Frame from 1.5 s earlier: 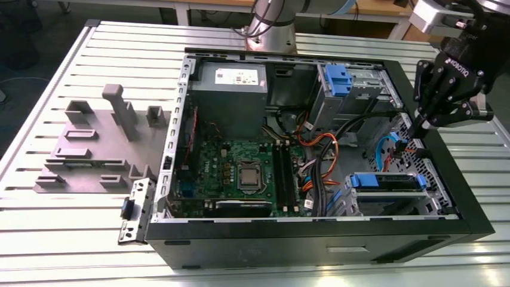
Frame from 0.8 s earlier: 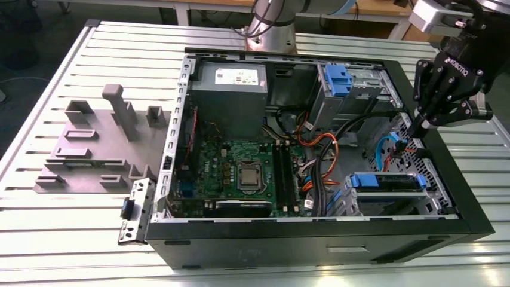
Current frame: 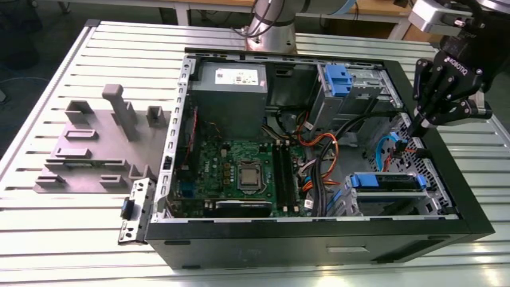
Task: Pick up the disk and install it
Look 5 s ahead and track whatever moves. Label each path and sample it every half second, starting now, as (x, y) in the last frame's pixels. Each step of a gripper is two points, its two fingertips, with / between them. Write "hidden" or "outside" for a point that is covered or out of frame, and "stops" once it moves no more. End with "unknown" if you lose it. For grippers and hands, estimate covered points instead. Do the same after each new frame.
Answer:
gripper: (415, 134)/(415, 134) (414, 133)/(415, 134) (414, 133)/(414, 133) (414, 132)/(414, 133) (413, 132)/(414, 132) (413, 131)/(413, 132) (413, 131)/(413, 131) (413, 130)/(413, 131) (407, 120)/(407, 120) stops

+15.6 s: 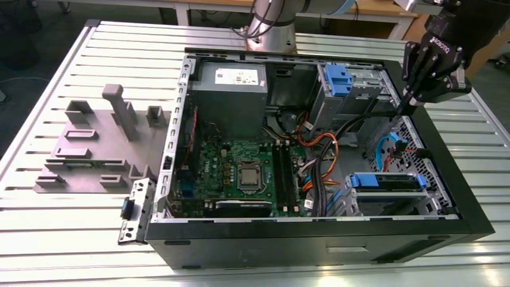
gripper: (404, 113)/(404, 113) (405, 116)/(405, 116) (407, 120)/(407, 120) (408, 122)/(409, 123) (409, 123)/(409, 124) (409, 123)/(409, 124) (409, 124)/(409, 124) (411, 126)/(411, 126) stops

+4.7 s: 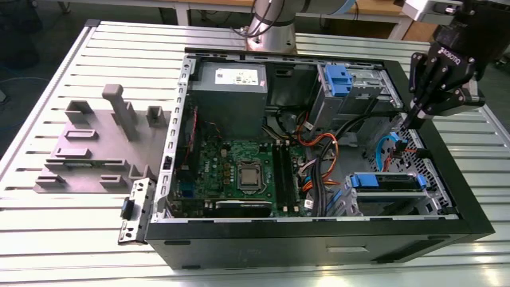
gripper: (411, 126)/(411, 126) (413, 126)/(414, 127) (415, 126)/(415, 127) (417, 129)/(417, 129) (422, 135)/(422, 135) (423, 137)/(423, 137) (423, 138)/(423, 139) (423, 138)/(423, 139) (423, 138)/(423, 139) (425, 139)/(425, 139) (428, 140)/(428, 141)

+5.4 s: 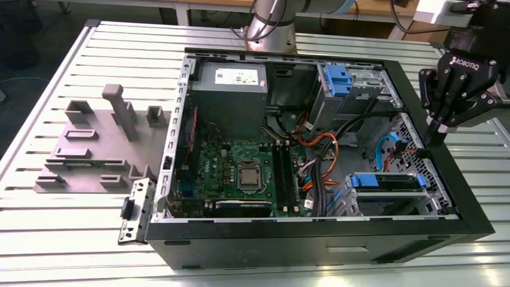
gripper: (432, 144)/(432, 145) (431, 147)/(432, 147) (429, 147)/(429, 147) (423, 144)/(423, 144) (419, 141)/(419, 142) (420, 142)/(420, 143) (420, 142)/(420, 143) (418, 141)/(423, 145) (419, 141)/(426, 147) (419, 143)/(427, 149) (418, 145)/(430, 153)

